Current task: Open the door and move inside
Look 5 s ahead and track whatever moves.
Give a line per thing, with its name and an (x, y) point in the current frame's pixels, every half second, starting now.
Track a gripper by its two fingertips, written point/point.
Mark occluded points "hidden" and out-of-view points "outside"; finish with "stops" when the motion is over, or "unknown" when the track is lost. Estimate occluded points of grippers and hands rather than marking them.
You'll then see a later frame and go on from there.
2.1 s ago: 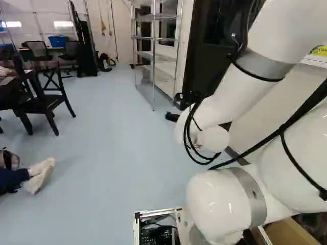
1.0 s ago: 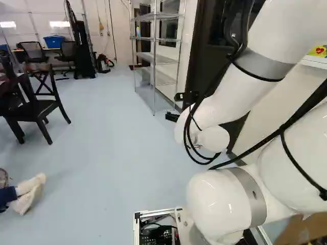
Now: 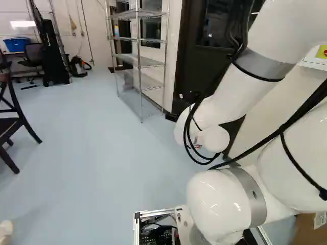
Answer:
dark door with window: (217, 70) (204, 71) (187, 71) (172, 71) (161, 73) (152, 75) (151, 77) (153, 78) stops
robot's right gripper: (169, 111)/(191, 110) (169, 111)/(191, 110) (169, 111)/(191, 110) (169, 111)/(191, 110) (169, 111)/(191, 110) (169, 111)/(191, 110) (169, 111)/(191, 110) (168, 111)/(190, 110) (171, 104)/(193, 104) (173, 96)/(195, 96) (176, 89)/(198, 90)

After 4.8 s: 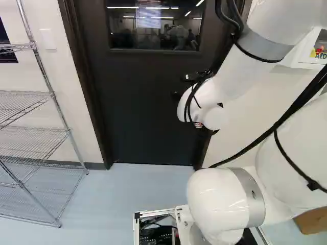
robot's right gripper: (175, 92)/(197, 92) (177, 85)/(199, 86) (179, 78)/(202, 79) (182, 72)/(204, 73) (184, 69)/(206, 70) (180, 66)/(201, 67) (178, 71)/(199, 72) (176, 77)/(196, 77) (174, 82)/(194, 82) (174, 87)/(193, 88) (173, 92)/(192, 92)

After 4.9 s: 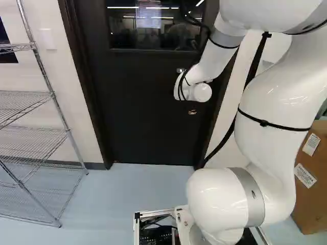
robot's right gripper: (173, 91)/(192, 91) (173, 94)/(192, 94) (174, 92)/(193, 93) (174, 88)/(195, 89) (175, 83)/(196, 83) (176, 76)/(197, 77) (180, 69)/(201, 70) (181, 69)/(202, 70) (181, 74)/(201, 75) (180, 80)/(200, 80) (179, 85)/(199, 86)

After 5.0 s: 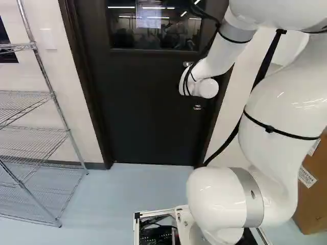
robot's right gripper: (179, 85)/(199, 86) (179, 90)/(198, 91) (179, 91)/(198, 92) (183, 91)/(202, 93) (189, 90)/(207, 94) (188, 88)/(205, 92) (186, 85)/(203, 89) (184, 83)/(200, 87) (181, 83)/(197, 86) (179, 82)/(195, 86) (174, 81)/(189, 84)

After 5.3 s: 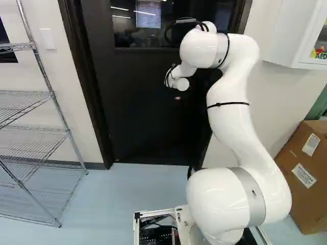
robot's right gripper: (171, 80)/(185, 83) (167, 79)/(181, 82) (166, 80)/(181, 83) (165, 82)/(181, 85) (163, 85)/(179, 85) (161, 87)/(178, 86) (161, 90)/(178, 88) (161, 93)/(180, 91) (162, 96)/(182, 94) (164, 99)/(185, 97) (165, 101)/(186, 99)

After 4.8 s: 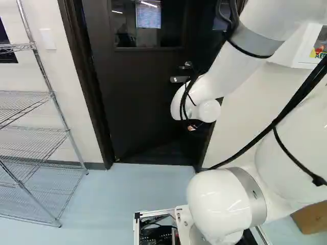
dark door with window: (150, 71) (150, 71) (151, 72) (151, 73) (151, 75) (154, 78) (156, 81) (157, 82) (165, 85) stops

